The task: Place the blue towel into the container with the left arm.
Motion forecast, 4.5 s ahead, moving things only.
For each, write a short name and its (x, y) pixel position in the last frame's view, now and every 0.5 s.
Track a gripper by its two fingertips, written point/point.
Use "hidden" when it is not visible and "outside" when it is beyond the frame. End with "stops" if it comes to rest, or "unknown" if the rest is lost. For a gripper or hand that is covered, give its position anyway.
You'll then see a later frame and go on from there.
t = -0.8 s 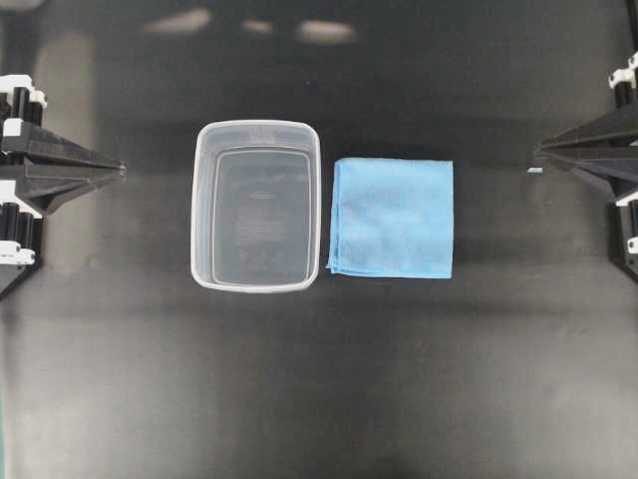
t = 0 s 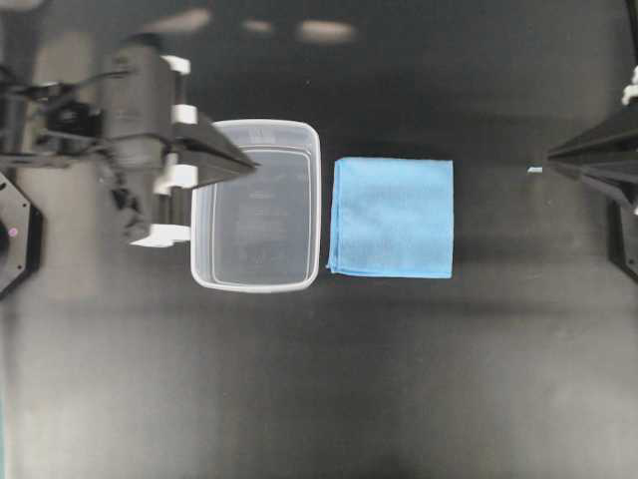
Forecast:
blue towel: (392, 218) (392, 218) (392, 218) (392, 218) (395, 215) (386, 193) (299, 173) (284, 188) (269, 202) (261, 211)
robot's left gripper: (249, 159)/(250, 167) (329, 139)/(331, 164) (401, 147)/(401, 216) (403, 187)/(400, 247) (408, 219)/(407, 228) (427, 173)/(427, 184) (295, 140)/(295, 152) (268, 150)/(268, 161) (263, 146)/(263, 176) unknown
robot's right gripper: (550, 170)/(548, 149) (589, 194)/(578, 116) stops

